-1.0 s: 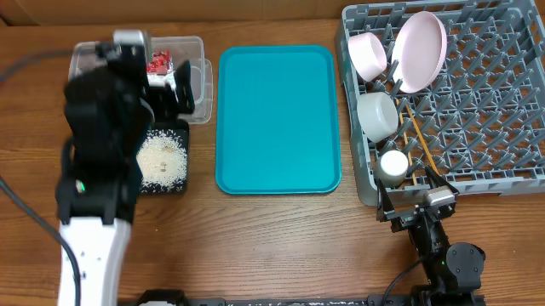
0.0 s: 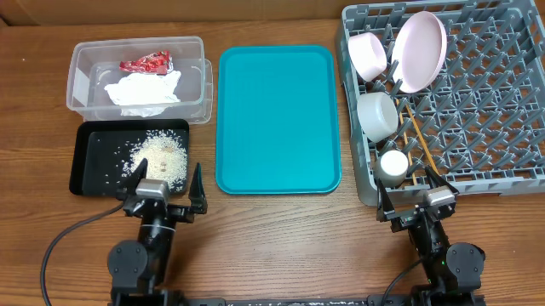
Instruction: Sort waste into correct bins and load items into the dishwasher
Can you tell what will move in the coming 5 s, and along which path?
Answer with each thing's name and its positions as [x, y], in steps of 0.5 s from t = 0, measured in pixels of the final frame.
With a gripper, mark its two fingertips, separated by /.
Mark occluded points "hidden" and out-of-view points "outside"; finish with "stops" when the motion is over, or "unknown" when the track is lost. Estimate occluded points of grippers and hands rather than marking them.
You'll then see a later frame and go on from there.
robot's left gripper: [148, 161]/[197, 166] [150, 169]/[198, 175] [142, 166]/[193, 172] [149, 170]/[198, 175] [158, 178]/[203, 183] stops

